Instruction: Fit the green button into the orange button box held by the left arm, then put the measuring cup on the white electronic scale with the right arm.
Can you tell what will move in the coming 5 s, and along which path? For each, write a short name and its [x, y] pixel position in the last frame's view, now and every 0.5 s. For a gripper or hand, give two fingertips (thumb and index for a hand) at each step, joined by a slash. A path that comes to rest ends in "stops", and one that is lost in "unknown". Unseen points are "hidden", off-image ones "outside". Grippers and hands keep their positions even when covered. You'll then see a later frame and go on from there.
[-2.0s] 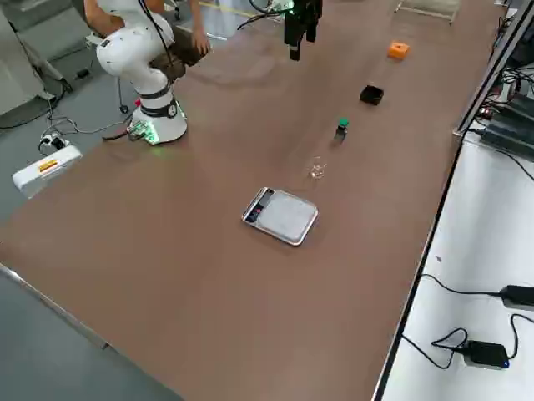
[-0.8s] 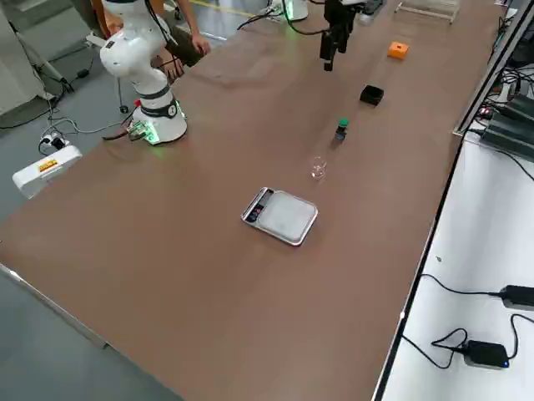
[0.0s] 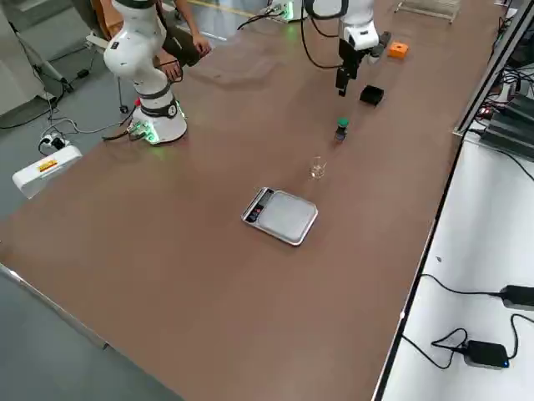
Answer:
green push button: [341, 130] [341, 130] [341, 130] [341, 130] [341, 130] [341, 130] [352, 109] [366, 83] [374, 69] [373, 76] [372, 82]
orange button box: [398, 50] [398, 50] [398, 50] [398, 50] [398, 50] [398, 50] [398, 50] [398, 50] [400, 48] [406, 42] [411, 37]
left gripper: [342, 95]/[353, 79] [339, 109]/[351, 93] [336, 123]/[348, 107] [337, 127]/[347, 114] [338, 129]/[346, 119] [340, 132]/[345, 124] [351, 110]/[355, 103] [364, 83]/[368, 76] [372, 69]/[376, 63] [371, 76]/[375, 69] [371, 82]/[375, 76]
right gripper: outside outside [398, 28]/[400, 21] [398, 34]/[401, 26] [399, 40]/[401, 33] [399, 47]/[401, 40] [398, 50]/[401, 43] [397, 53]/[400, 45] [398, 53]/[402, 44] [404, 48]/[407, 39] [409, 44]/[412, 34]

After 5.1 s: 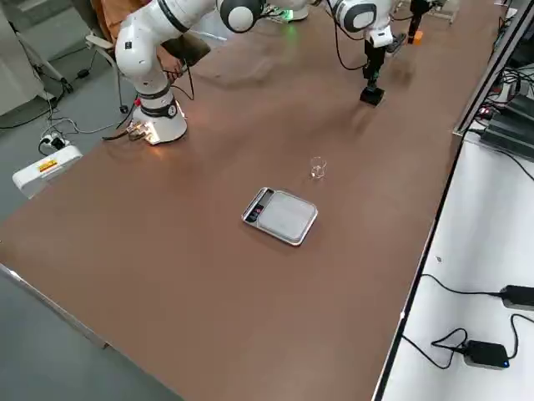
orange button box: [412, 36] [421, 23] [421, 22] [422, 21] [423, 20] stops
left gripper: [370, 84]/[375, 77] [370, 85]/[375, 79] [371, 84]/[375, 78] [371, 85]/[375, 78] [371, 87]/[375, 80] [369, 90]/[375, 81] [367, 94]/[375, 82] [367, 95]/[376, 83] [367, 95]/[376, 83] [368, 92]/[378, 80] [370, 86]/[382, 74]
right gripper: [410, 43]/[413, 33] [419, 31]/[422, 20] [419, 28]/[422, 18] [419, 28]/[423, 18] [420, 27]/[423, 17] [421, 27]/[424, 17] stops

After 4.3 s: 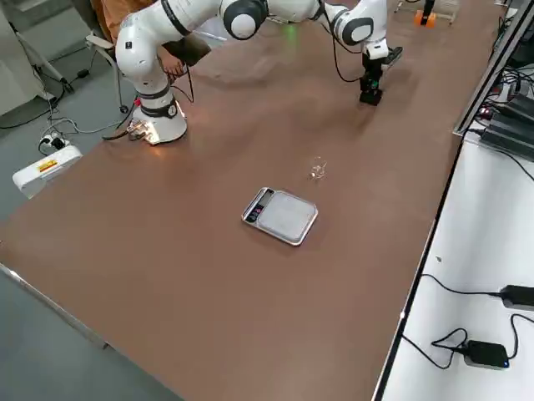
orange button box: [425, 18] [425, 18] [425, 18] [422, 20] [413, 26] [396, 48] [383, 67] [381, 71] [379, 76] [377, 80] [376, 80]
left gripper: [367, 94]/[376, 83] [369, 88]/[380, 77] [372, 82]/[385, 71] [374, 73]/[389, 61] [376, 58]/[394, 46] [337, 50]/[357, 36] [305, 45]/[326, 29] [301, 51]/[322, 34] [298, 57]/[317, 39] [295, 61]/[314, 43] [296, 62]/[314, 43]
right gripper: [423, 25]/[426, 15] [423, 24]/[426, 15] [424, 24]/[426, 14] [420, 26]/[423, 16] [409, 32]/[413, 22] [393, 54]/[397, 44] [380, 73]/[383, 63] [377, 77]/[381, 67] [375, 82]/[379, 72] [373, 85]/[377, 75] [372, 87]/[376, 77]

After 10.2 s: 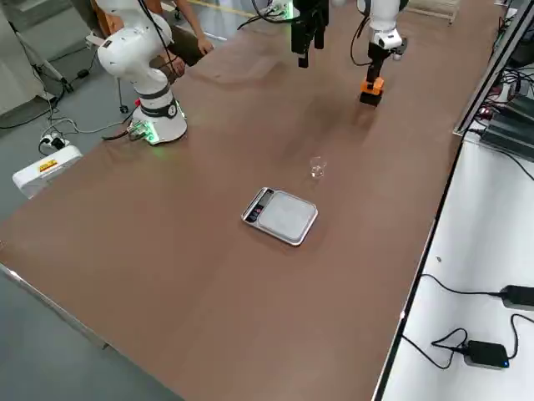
left gripper: [304, 67]/[320, 48] [303, 67]/[319, 49] [303, 74]/[319, 55] [308, 105]/[324, 85] [312, 130]/[328, 111] [314, 148]/[329, 130] [316, 165]/[330, 150] [318, 164]/[328, 152] [320, 163]/[326, 155] stops
right gripper: [370, 89]/[373, 80] [375, 83]/[378, 75] [379, 78]/[381, 70] [377, 77]/[380, 70] [376, 77]/[379, 70] [376, 78]/[378, 71] [375, 79]/[378, 72] [374, 81]/[377, 74] [373, 83]/[376, 76] stops

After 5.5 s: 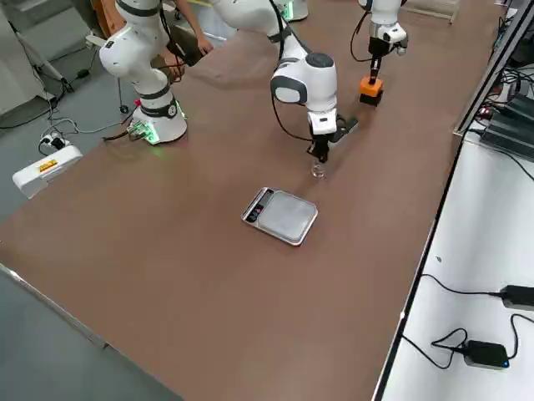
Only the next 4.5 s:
clear measuring cup: [319, 167] [310, 173] [301, 179] [295, 187] [292, 201] [290, 211] stops
left gripper: [322, 163]/[325, 158] [313, 168]/[316, 163] [304, 173]/[307, 168] [297, 181]/[300, 176] [293, 194]/[296, 189] [292, 203]/[294, 198] [291, 206]/[295, 199] [289, 208]/[295, 195] [288, 189]/[297, 171] [289, 139]/[301, 118]
right gripper: [371, 84]/[374, 78] [372, 85]/[374, 78] [373, 85]/[375, 78] [373, 85]/[376, 78] [374, 85]/[376, 78] [374, 84]/[376, 78] [376, 82]/[378, 75] [380, 76]/[383, 70] [383, 73]/[385, 66] outside
human hand on the right: [200, 50]/[205, 55] [200, 50]/[205, 55] [200, 50]/[205, 55] [200, 50]/[205, 55] [200, 50]/[205, 55] [200, 49]/[205, 54] [200, 48]/[205, 54] [200, 48]/[205, 54] [196, 41]/[201, 47] [185, 22]/[191, 29]

